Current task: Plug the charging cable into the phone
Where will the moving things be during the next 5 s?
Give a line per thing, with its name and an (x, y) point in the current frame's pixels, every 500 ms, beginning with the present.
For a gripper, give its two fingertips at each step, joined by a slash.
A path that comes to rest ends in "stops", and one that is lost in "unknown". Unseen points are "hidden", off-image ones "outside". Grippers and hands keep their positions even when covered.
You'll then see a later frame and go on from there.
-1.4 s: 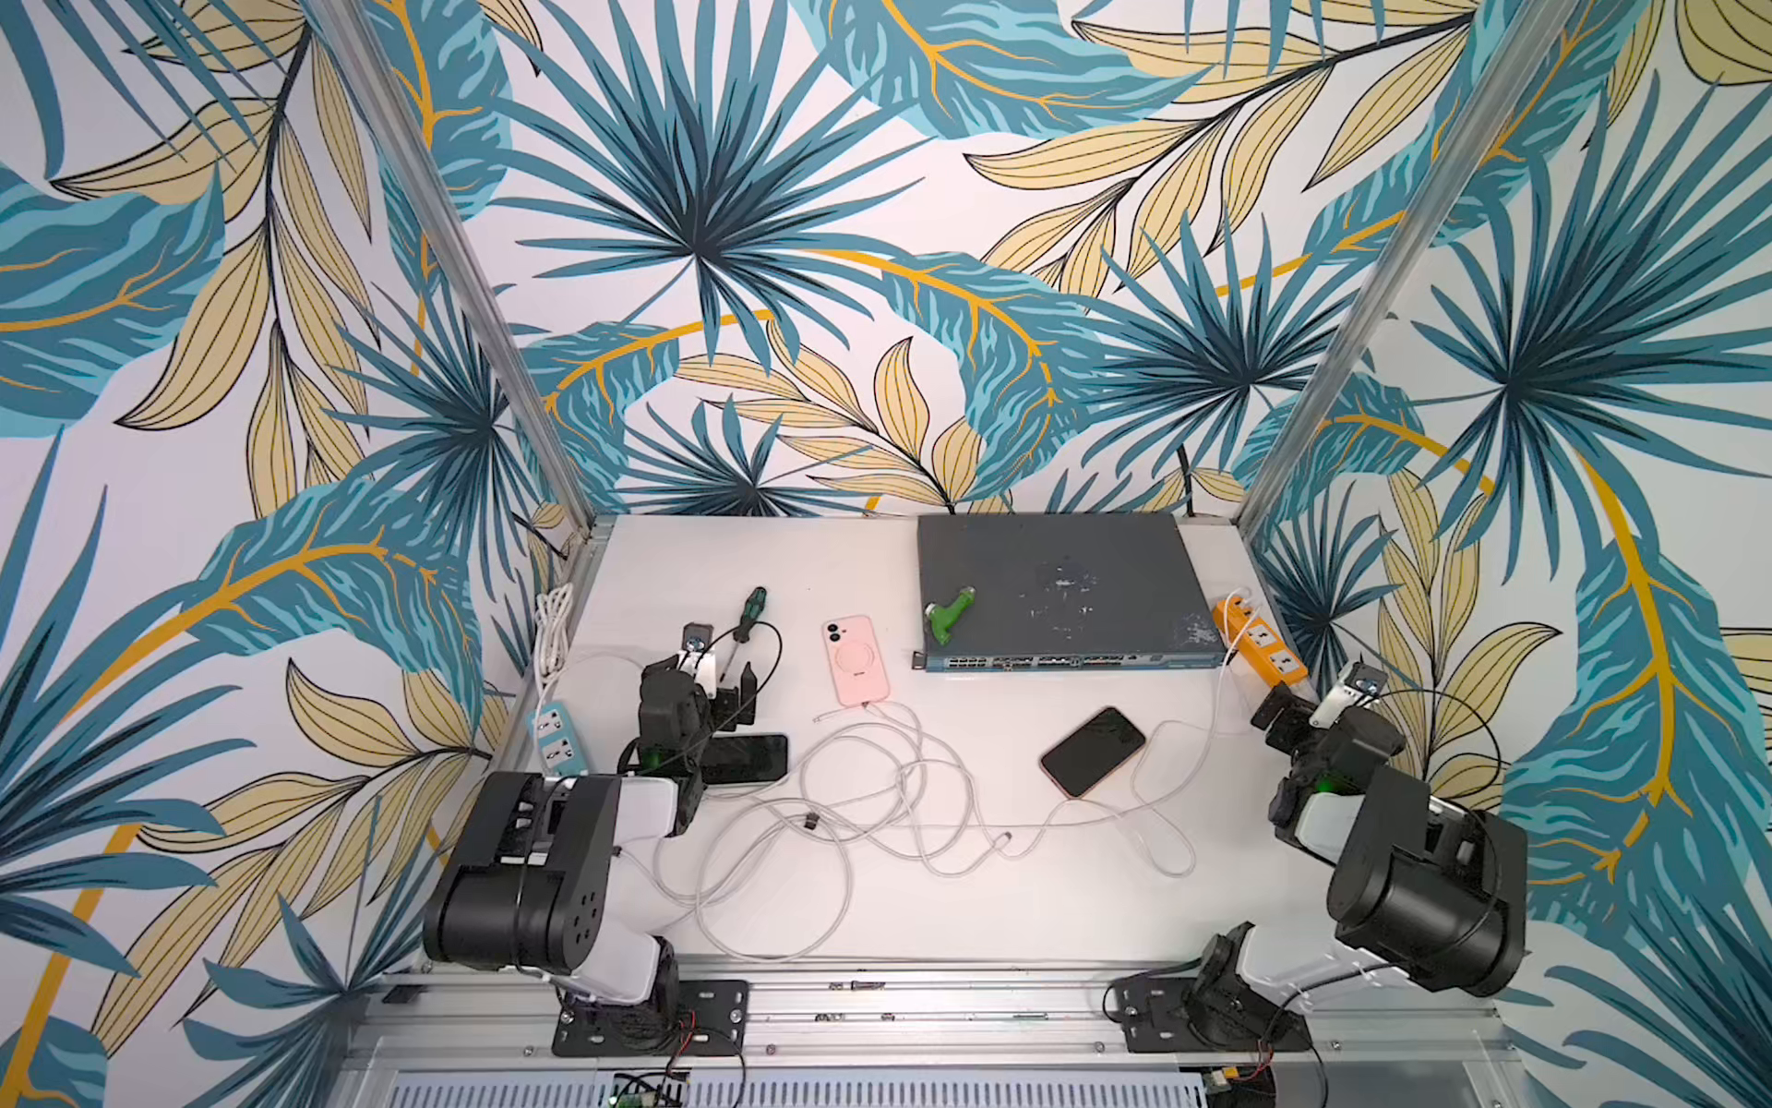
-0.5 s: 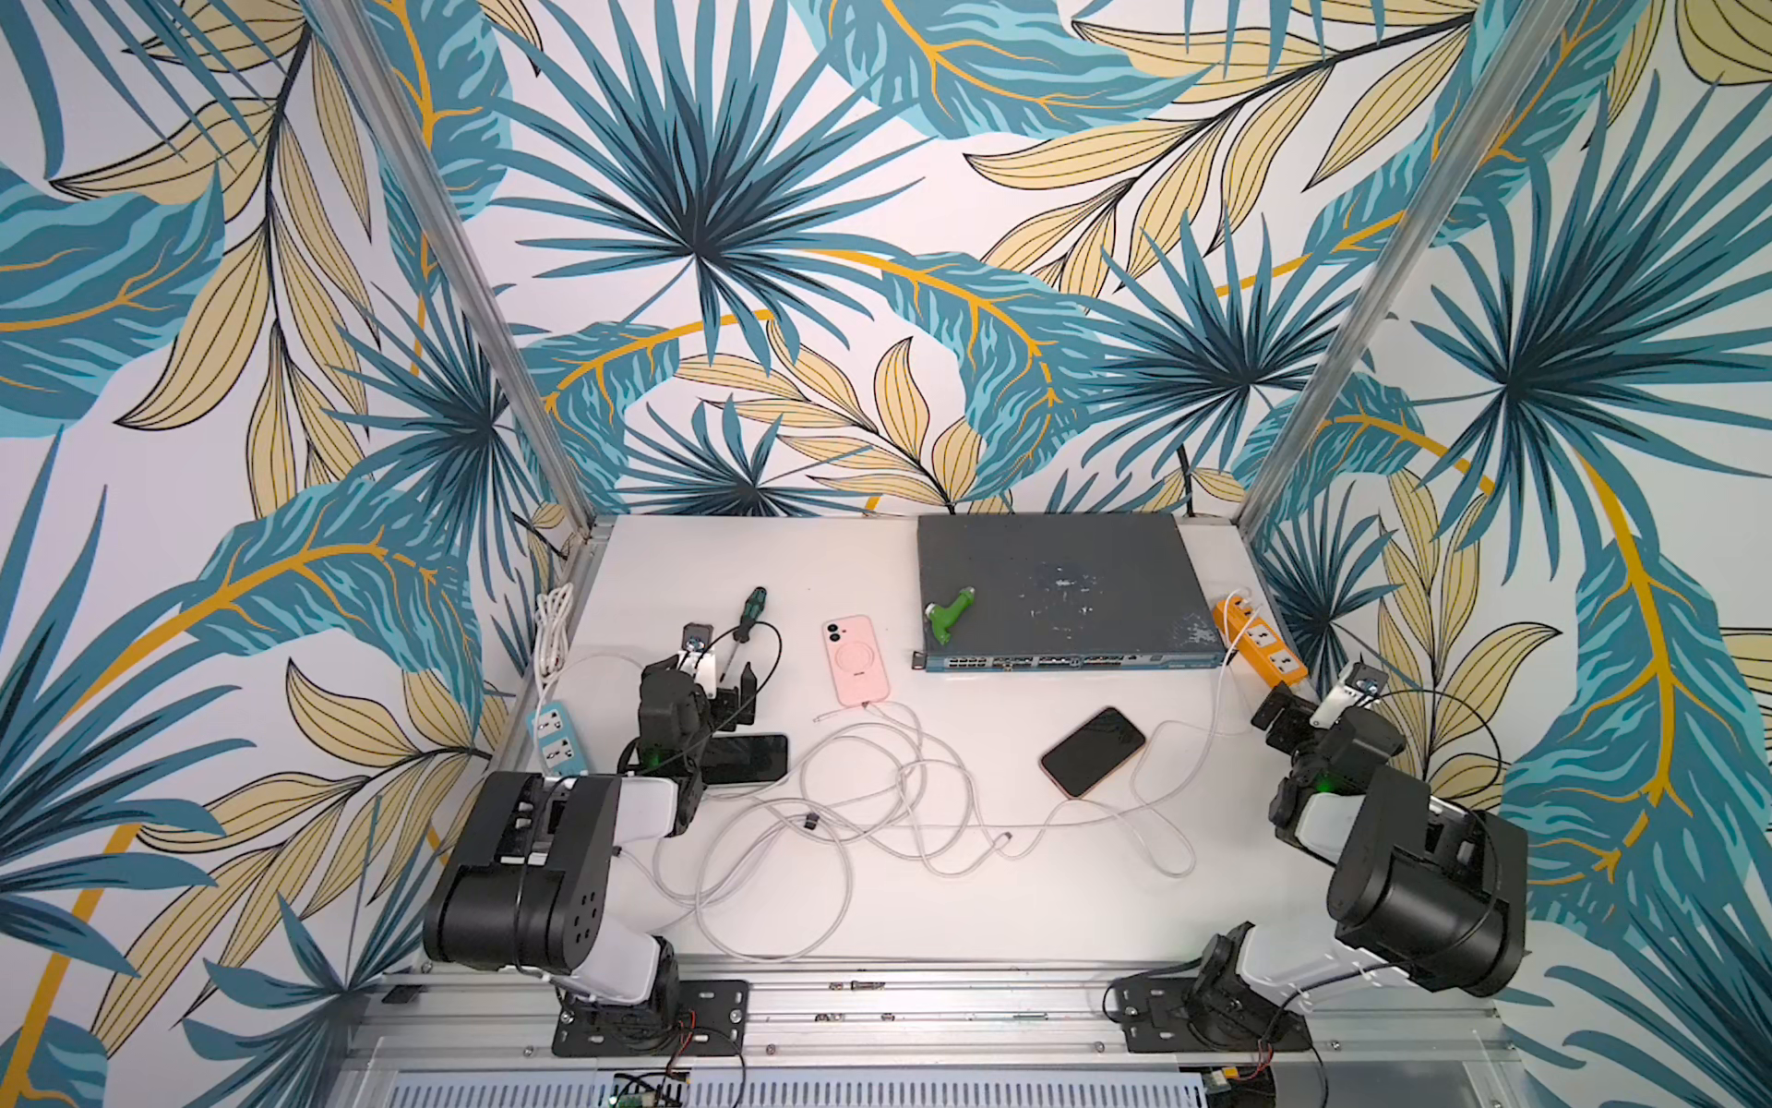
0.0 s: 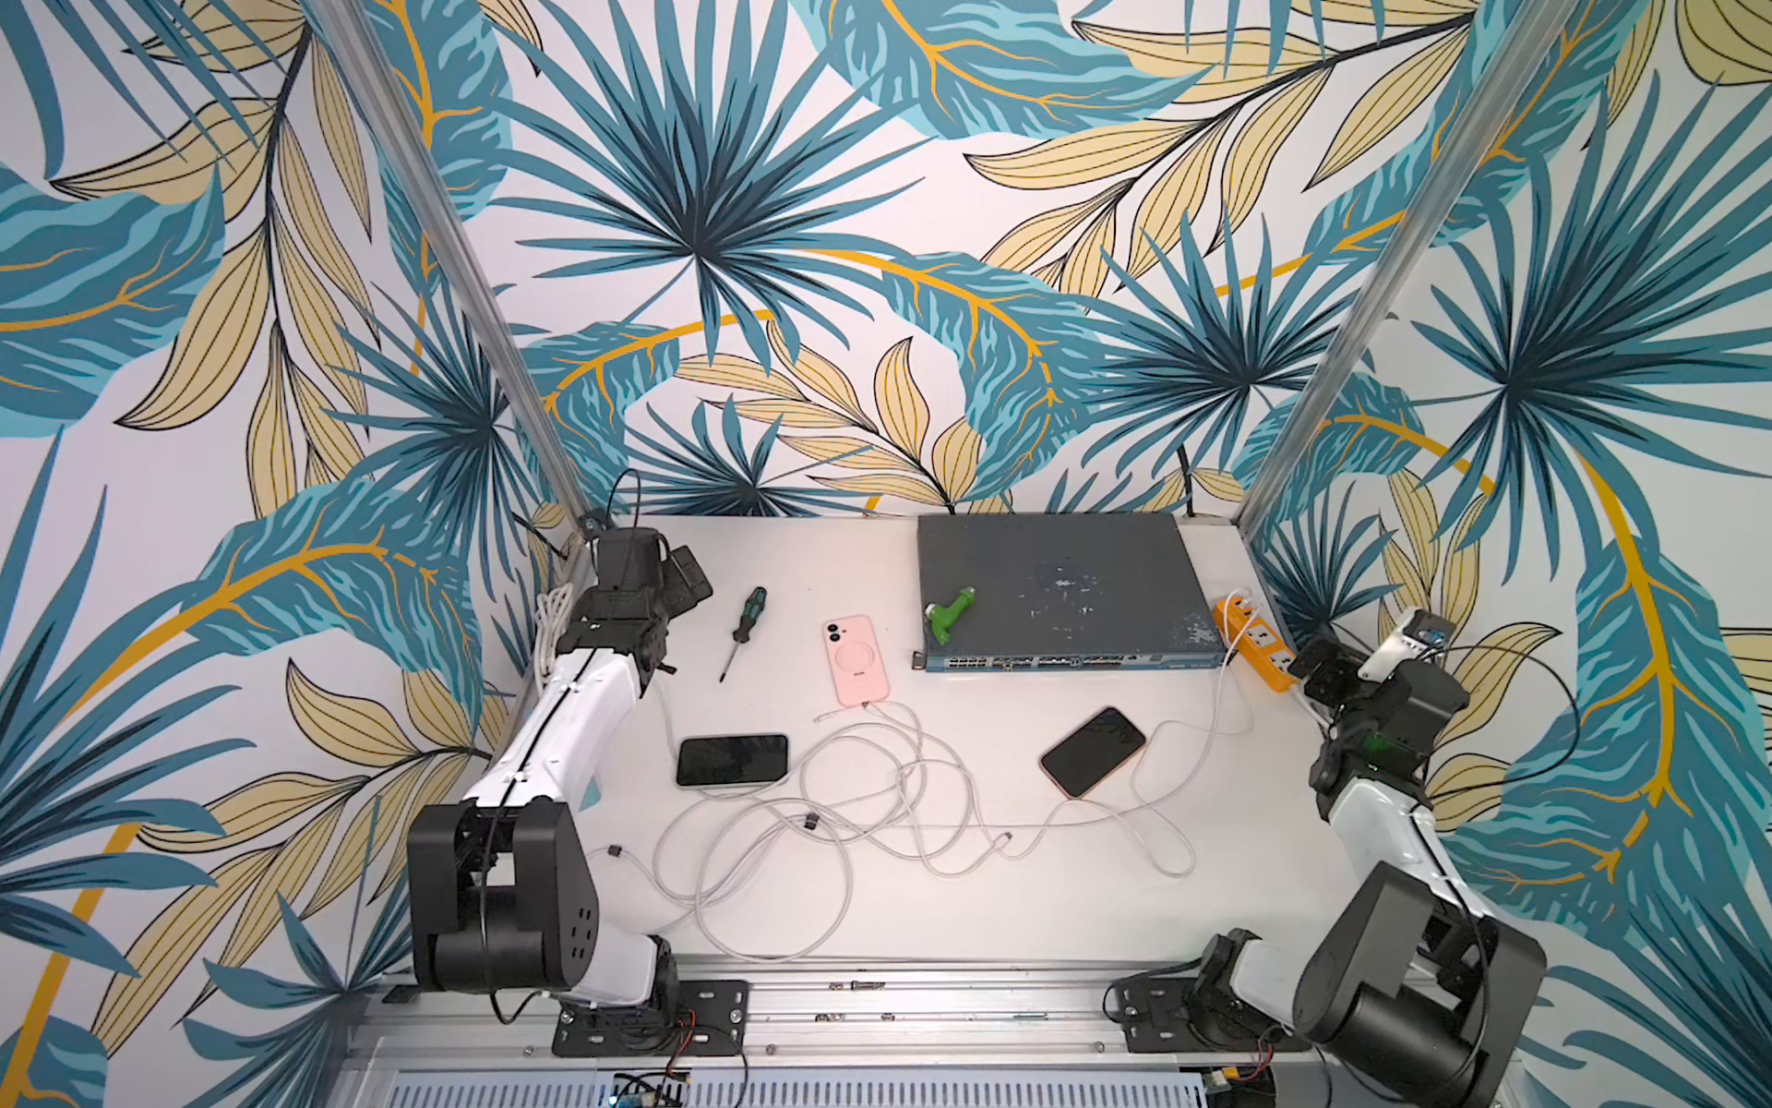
left gripper: (709, 590)/(684, 551) (713, 672)/(687, 634) (718, 754)/(691, 717) (723, 779)/(697, 742) (739, 767)/(716, 729) (746, 759)/(722, 722) (749, 752)/(723, 716) (751, 744)/(723, 708) stops
right gripper: (1290, 670)/(1315, 640) (1080, 677)/(1110, 663) (870, 684)/(905, 686) (775, 706)/(815, 715) (768, 727)/(803, 735) (771, 729)/(791, 734) (772, 732)/(785, 736) (771, 739)/(783, 743) (770, 745)/(781, 751) stops

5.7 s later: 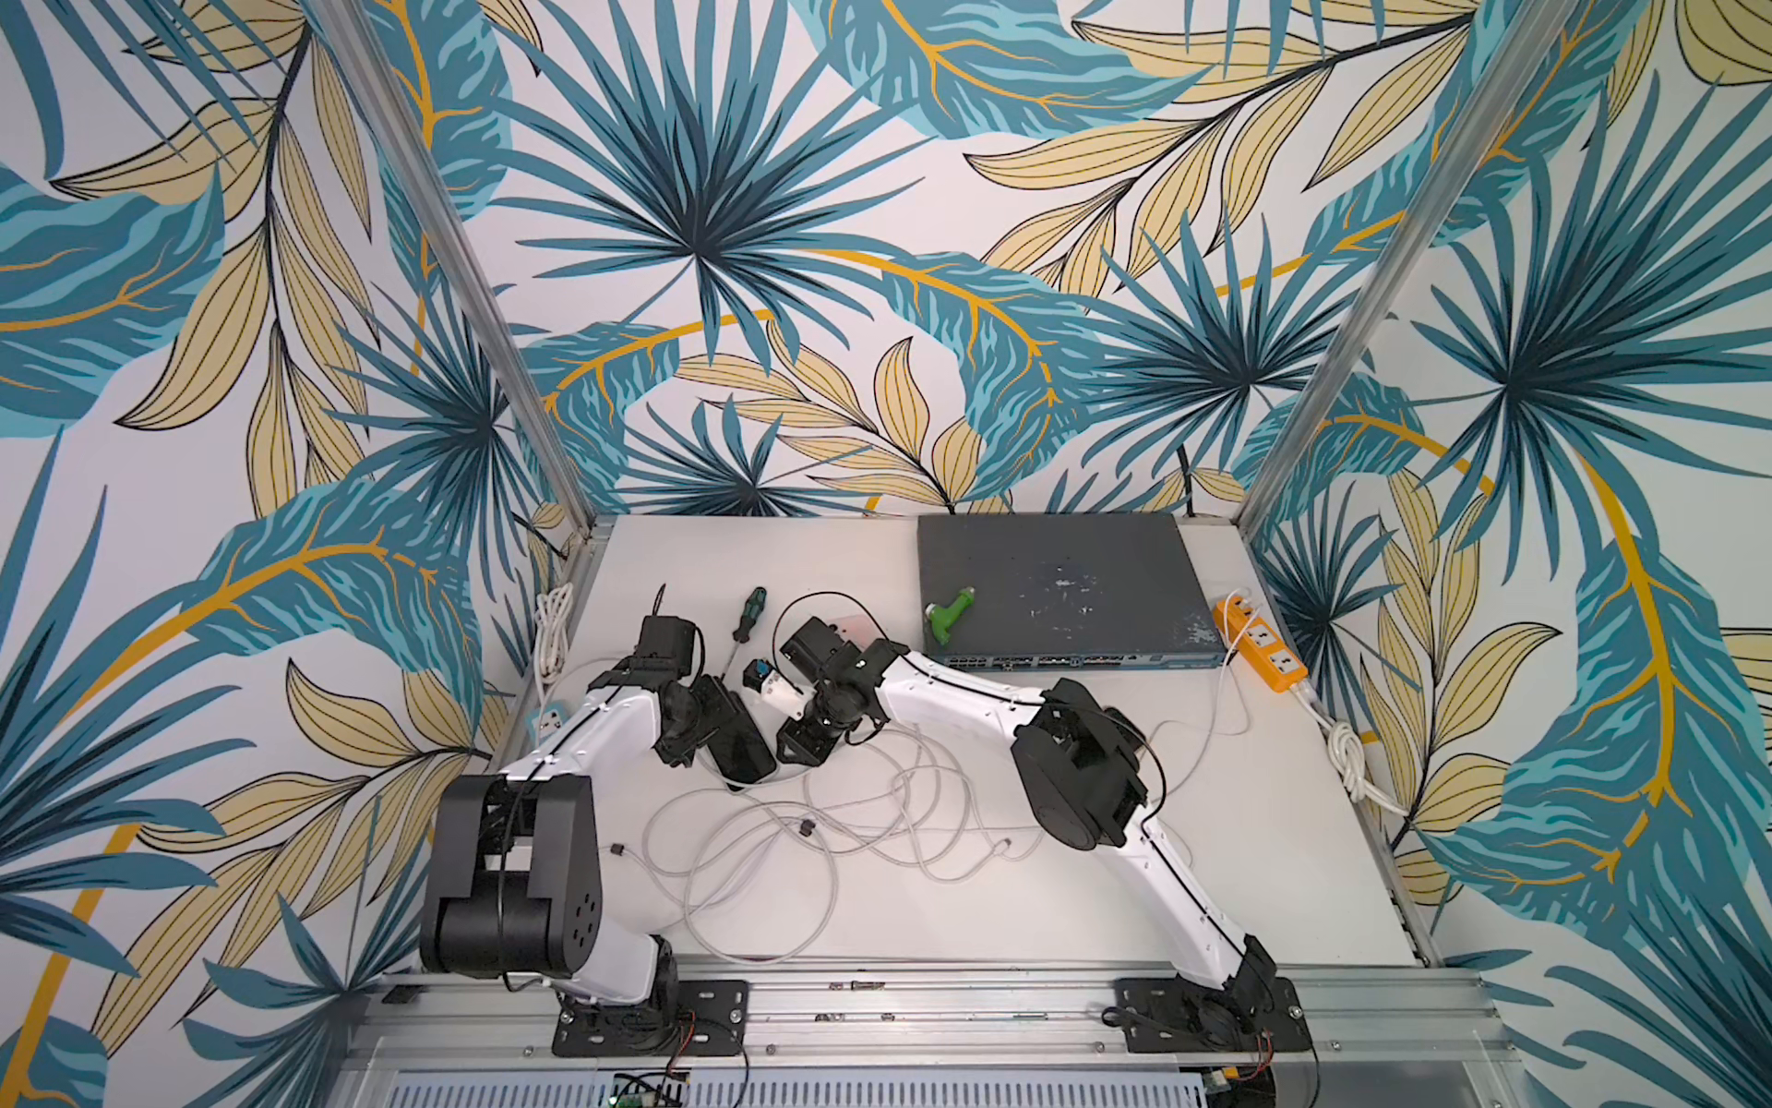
black smartphone: (734, 734) (739, 734) (778, 731) (820, 723) (820, 717) (817, 717) (814, 715) (813, 713) (803, 690) (779, 626) (770, 625)
left gripper: (745, 720)/(712, 681) (753, 720)/(720, 681) (772, 709)/(742, 679) (800, 731)/(795, 690) (797, 729)/(795, 687) (795, 726)/(797, 684) (792, 723)/(797, 682) (795, 721)/(800, 680) (790, 696)/(791, 658) (768, 635)/(766, 599) (760, 637)/(762, 603)
right gripper: (778, 753)/(792, 762) (792, 723)/(803, 731) (797, 715)/(808, 723) (808, 692)/(817, 701) (808, 690)/(817, 698) (808, 690)/(817, 698) (811, 690)/(819, 698) (813, 690)/(821, 699) (827, 690)/(836, 699) (857, 683)/(868, 692) (864, 692)/(876, 700)

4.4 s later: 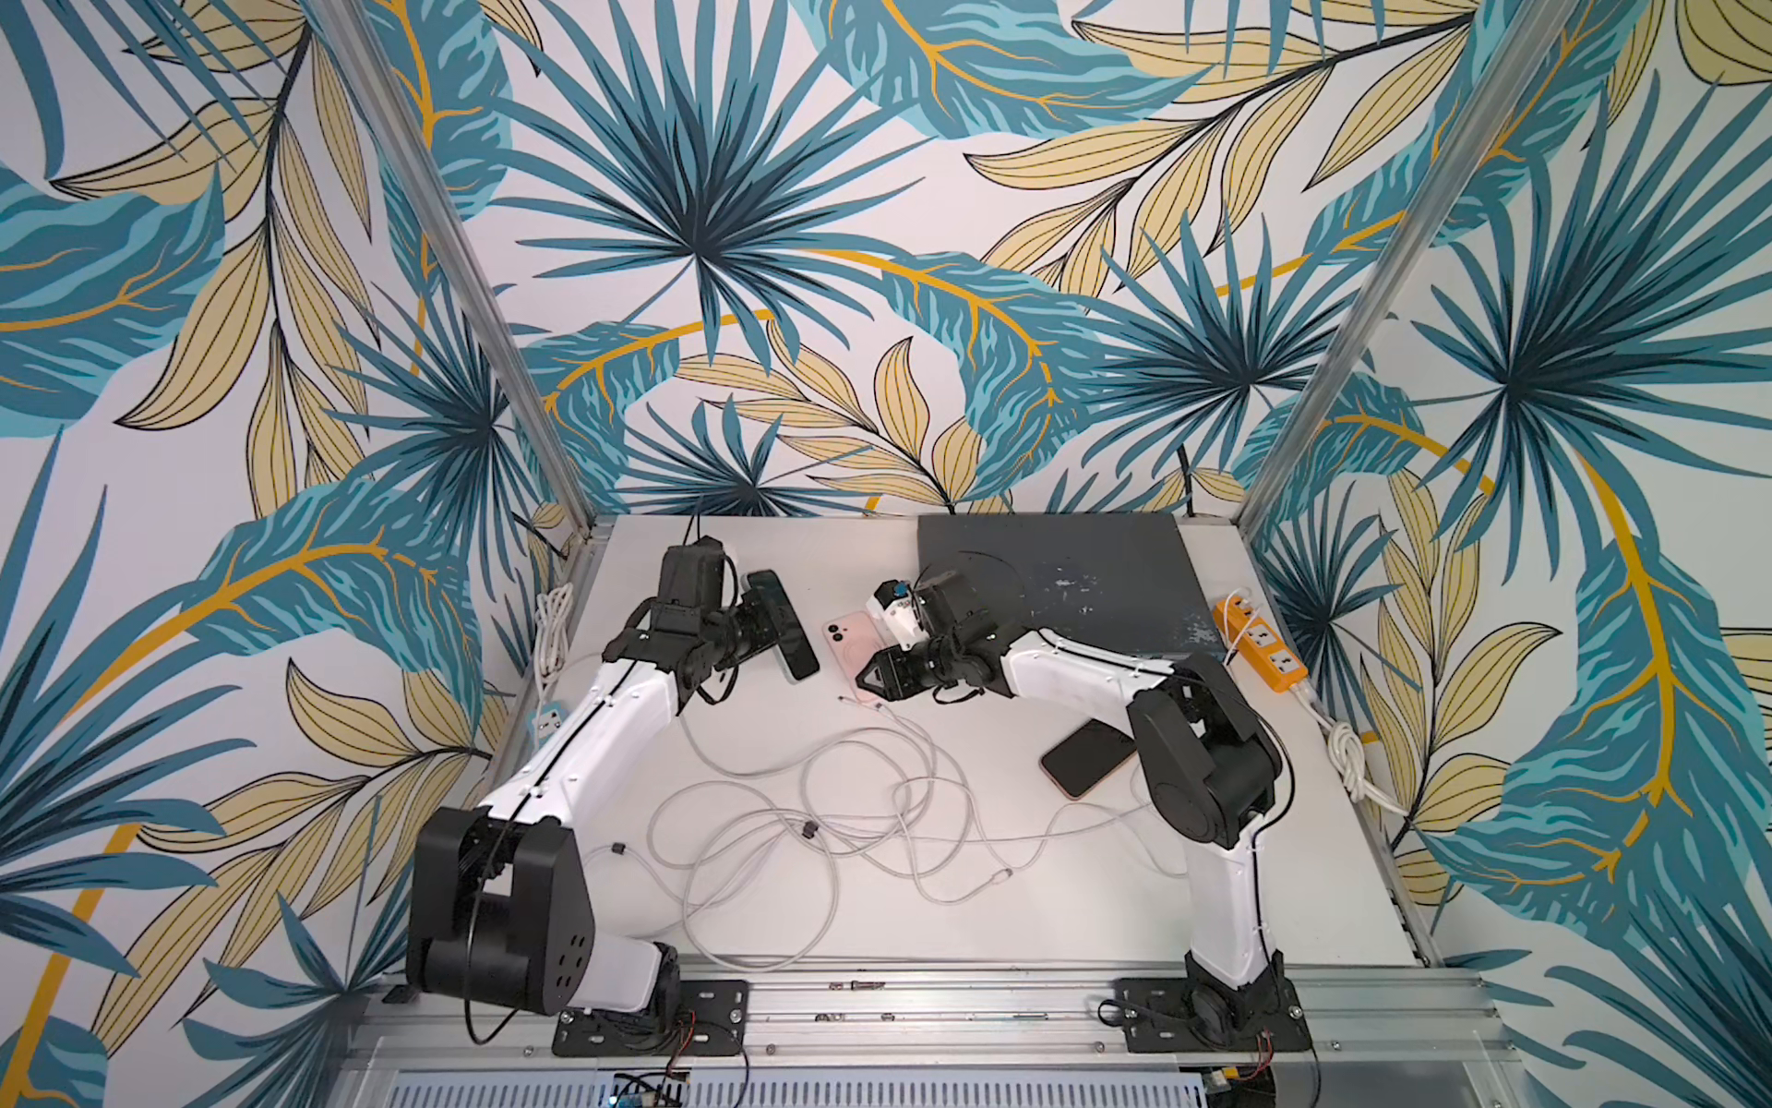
right gripper: (856, 681)/(867, 690) (862, 690)/(875, 699) (869, 699)/(883, 708) (872, 709)/(886, 717) (873, 711)/(887, 720) (875, 707)/(888, 715) (872, 702)/(884, 710) (857, 725)/(871, 731) (872, 723)/(886, 731) (875, 720)/(891, 734) (894, 687)/(911, 704)

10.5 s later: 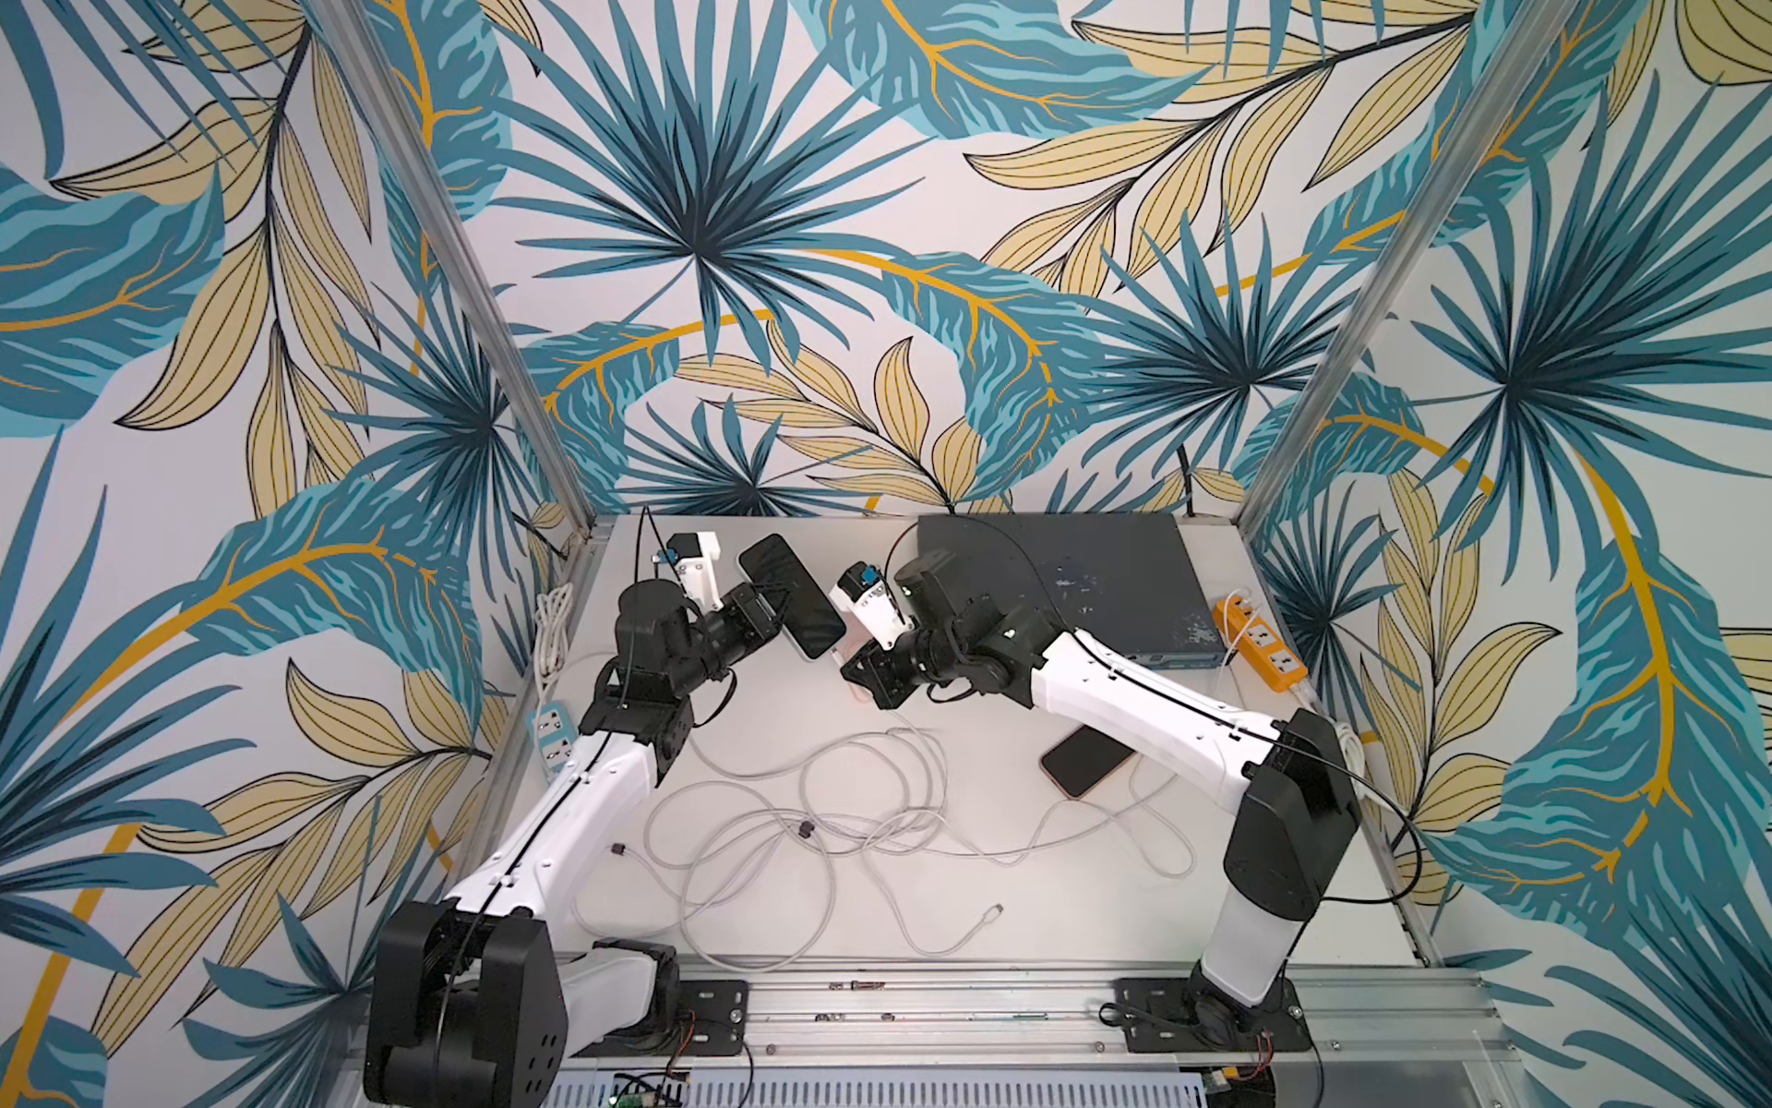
black smartphone: (792, 596) (795, 601) (792, 601) (794, 601) (798, 603) (802, 605) (808, 607) (812, 607) (817, 608) (828, 606) (835, 602)
left gripper: (775, 620)/(786, 593) (778, 626)/(789, 598) (775, 626)/(786, 598) (778, 626)/(789, 598) (782, 628)/(792, 600) (787, 630)/(797, 602) (795, 632)/(803, 604) (798, 632)/(806, 604) (804, 633)/(812, 605) (814, 631)/(822, 603) (821, 627)/(829, 600)
right gripper: (842, 668)/(850, 676) (845, 670)/(853, 679) (845, 668)/(853, 676) (845, 668)/(853, 676) (847, 670)/(855, 678) (850, 673)/(858, 681) (856, 676)/(864, 684) (859, 676)/(867, 684) (866, 676)/(874, 684) (875, 673)/(883, 681) (882, 669)/(890, 677)

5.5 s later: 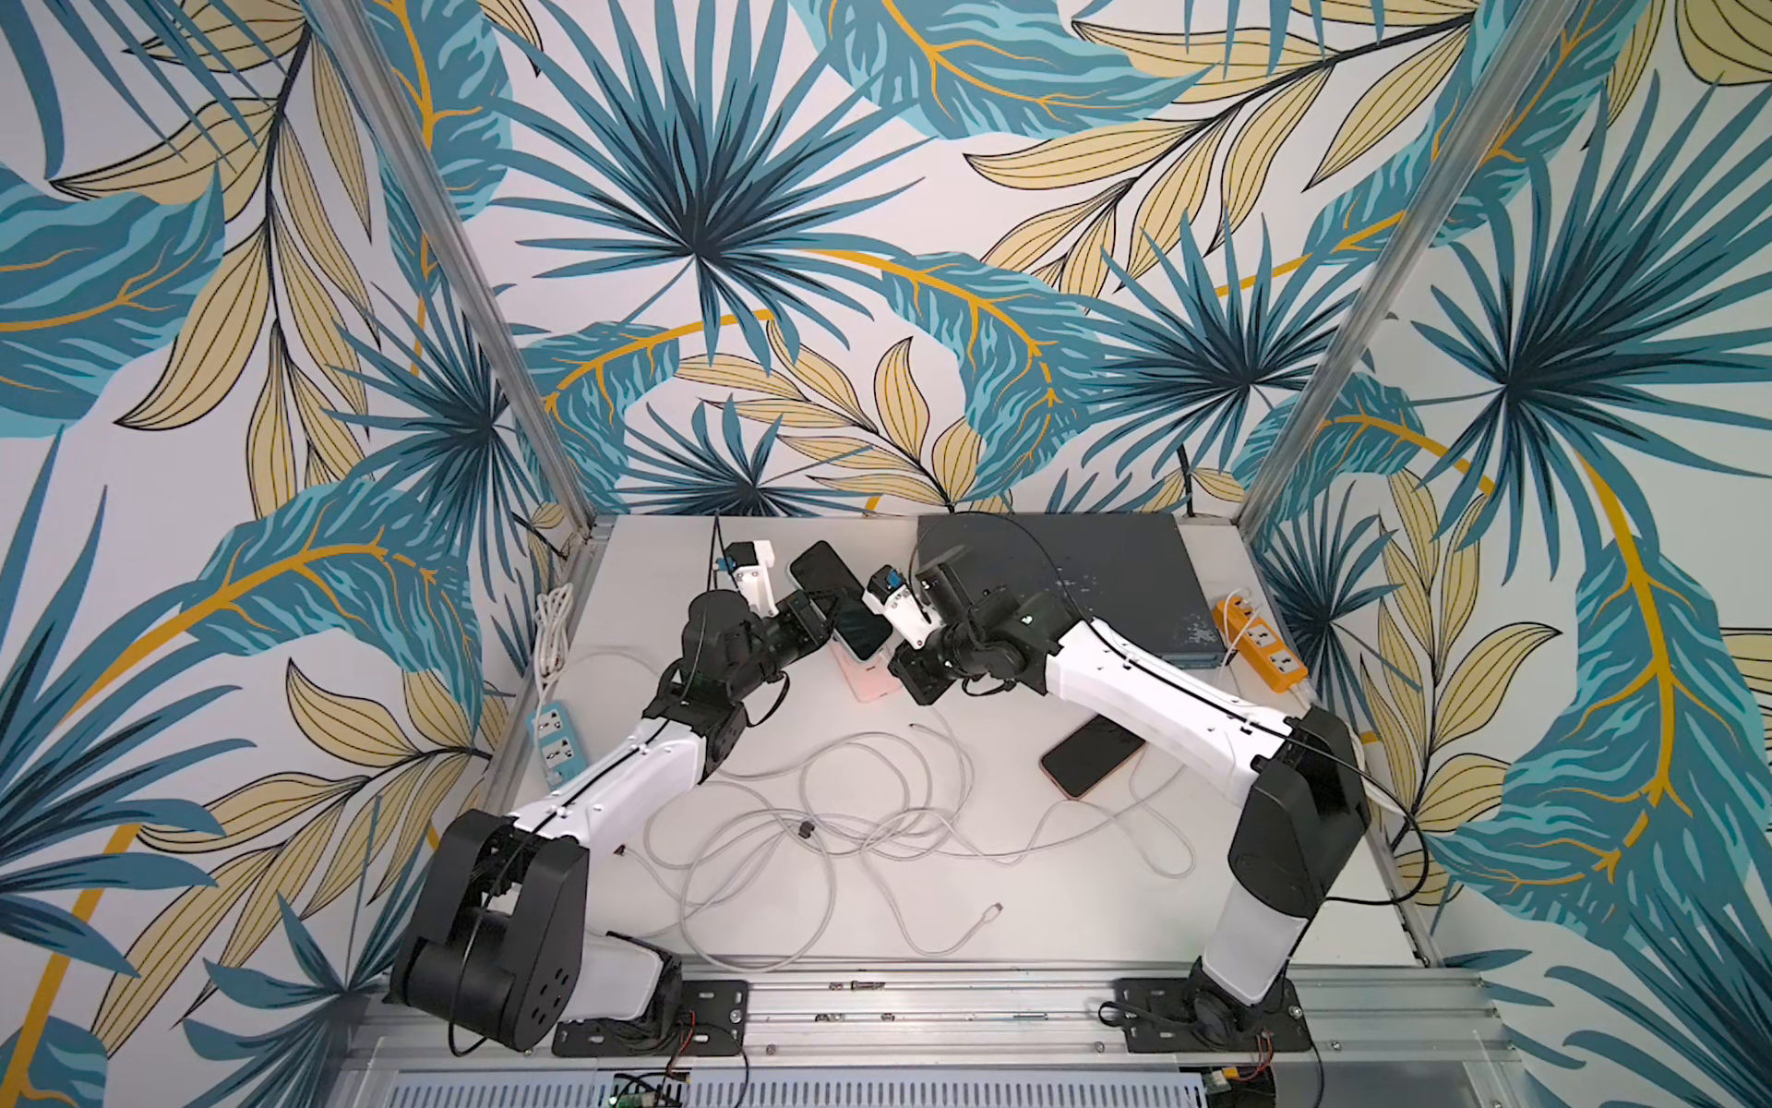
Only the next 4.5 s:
black smartphone: (842, 598) (844, 598) (885, 675) (871, 649) (859, 614) stops
left gripper: (828, 623)/(836, 596) (830, 623)/(838, 596) (866, 690)/(880, 662) (853, 666)/(865, 638) (842, 631)/(853, 603) stops
right gripper: (889, 665)/(897, 673) (891, 665)/(899, 673) (858, 578)/(879, 558) (890, 625)/(905, 610) (889, 675)/(903, 662) stops

